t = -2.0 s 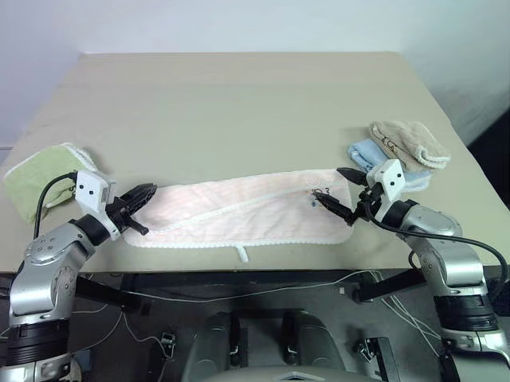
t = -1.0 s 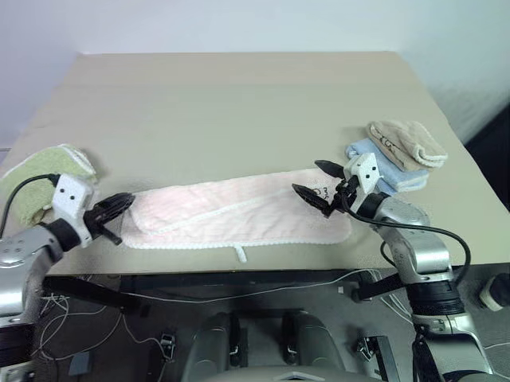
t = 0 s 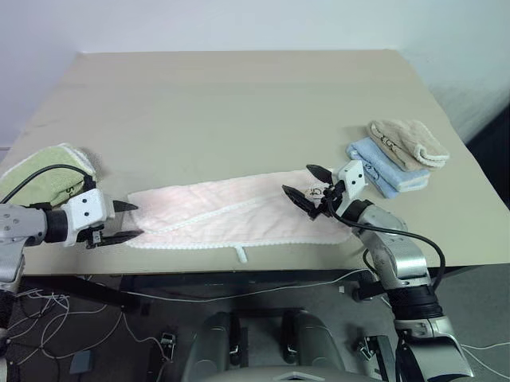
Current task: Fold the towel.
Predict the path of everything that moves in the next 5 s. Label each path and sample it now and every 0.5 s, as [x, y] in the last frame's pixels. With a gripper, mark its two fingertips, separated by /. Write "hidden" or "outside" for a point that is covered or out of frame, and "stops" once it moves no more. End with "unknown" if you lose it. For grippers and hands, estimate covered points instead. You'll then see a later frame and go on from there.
left gripper: [139, 208]/[144, 232] [155, 215]/[155, 240] [158, 220]/[160, 230] [150, 201]/[155, 206] [147, 212]/[152, 217] [150, 213]/[155, 228] [148, 202]/[153, 214] [145, 192]/[150, 199] [143, 181]/[147, 185] [143, 183]/[148, 186] [146, 188]/[151, 192]
right gripper: [306, 166]/[282, 185] [311, 163]/[286, 182] [311, 162]/[286, 181] [312, 154]/[288, 177] [328, 154]/[311, 185] [322, 154]/[304, 185] [324, 156]/[309, 187] [328, 155]/[316, 188] [332, 155]/[323, 189] [339, 155]/[333, 189] [339, 164]/[337, 184]

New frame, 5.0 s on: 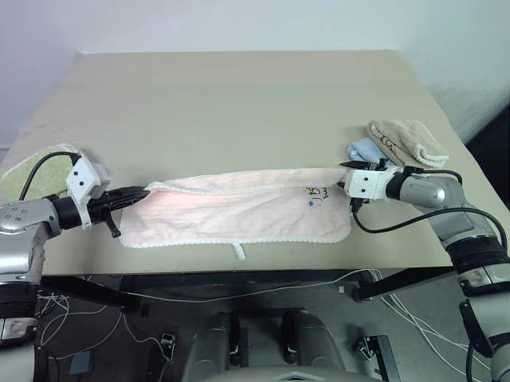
pink towel: [237, 208] [237, 208] [240, 159] [238, 125] [240, 187] [238, 183] [240, 175] stops
left gripper: [146, 188]/[151, 192] [147, 189]/[151, 193] [126, 109]/[131, 113] [104, 118]/[110, 122] [110, 203]/[116, 207] [124, 173]/[129, 176] [145, 159]/[149, 163] [141, 157]/[153, 164] [122, 140]/[147, 155] [143, 150]/[166, 170] [192, 175]/[210, 197]
right gripper: [339, 164]/[337, 184] [335, 172]/[338, 177] [352, 101]/[351, 106] [372, 115]/[371, 120] [370, 185]/[369, 191] [347, 163]/[347, 168] [343, 149]/[343, 153] [350, 138]/[343, 155] [352, 132]/[330, 161] [324, 169]/[307, 181] [309, 177]/[309, 183]

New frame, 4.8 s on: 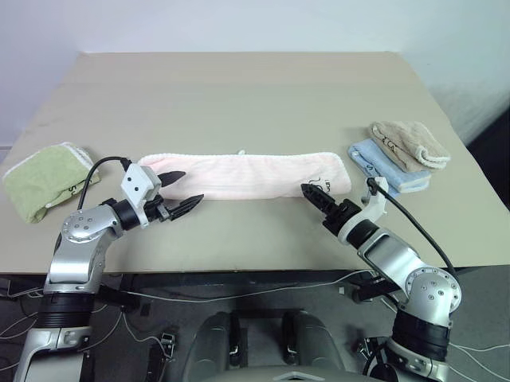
pink towel: [238, 176] [238, 176] [239, 175] [267, 171] [278, 171] [265, 173] [252, 175] [260, 173] [256, 174] [250, 176] [246, 177]
left gripper: [186, 173]/[204, 195] [200, 180]/[218, 201] [207, 183]/[225, 204] [207, 184]/[226, 205] [208, 185]/[228, 205] [210, 186]/[230, 206] [212, 187]/[232, 207] [214, 186]/[234, 206] [214, 188]/[234, 208] stops
right gripper: [304, 184]/[301, 187] [318, 167]/[321, 176] [330, 166]/[332, 173] [362, 154]/[361, 159] [356, 151]/[354, 156] [316, 164]/[313, 168] [276, 176]/[273, 180] [311, 154]/[308, 156] [310, 153]/[301, 163] [300, 155]/[284, 175] [302, 146]/[285, 160]

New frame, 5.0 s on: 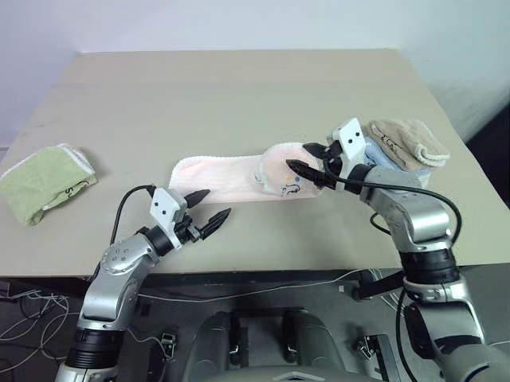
pink towel: [246, 177] [246, 177] [246, 177] [250, 177] [253, 177] [235, 174] [203, 170] [219, 170] [229, 174] stops
left gripper: [210, 190]/[231, 208] [202, 207]/[226, 220] [182, 207]/[208, 205] [183, 194]/[200, 197] [185, 182]/[192, 189] [166, 166]/[172, 171] [134, 141]/[140, 147] [208, 146]/[214, 149] [248, 170]/[264, 176] [215, 156]/[236, 164] [204, 163]/[213, 166]
right gripper: [302, 146]/[285, 160] [277, 168]/[268, 177] [277, 150]/[269, 163] [287, 139]/[277, 152] [296, 128]/[286, 141] [298, 126]/[288, 140] [298, 127]/[288, 141] [298, 129]/[287, 142] [300, 131]/[288, 143] [280, 140]/[273, 148] [249, 166]/[246, 170]

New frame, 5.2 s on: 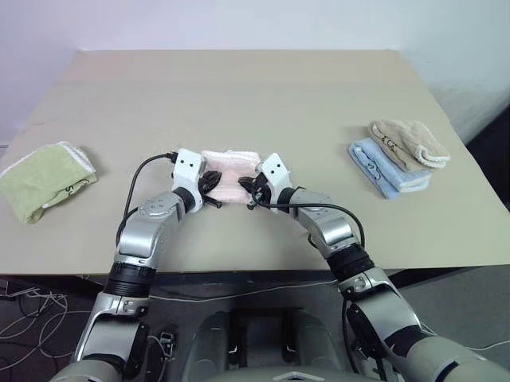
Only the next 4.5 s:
pink towel: [228, 176] [226, 175] [226, 175] [239, 175] [244, 177] [155, 156] [67, 135] [71, 166] stops
left gripper: [218, 171]/[222, 174] [190, 157]/[194, 158] [198, 169]/[201, 172] [222, 175]/[226, 178] [224, 189]/[226, 193] [139, 161]/[142, 164] [53, 132]/[58, 135] [63, 187]/[67, 191] [88, 184]/[92, 189] [170, 158]/[200, 160]
right gripper: [241, 177]/[238, 181] [251, 164]/[249, 166] [273, 151]/[270, 154] [277, 151]/[274, 154] [277, 151]/[275, 154] [278, 147]/[275, 150] [278, 143]/[276, 146] [270, 145]/[268, 148] [269, 147]/[267, 150] [274, 149]/[272, 151]

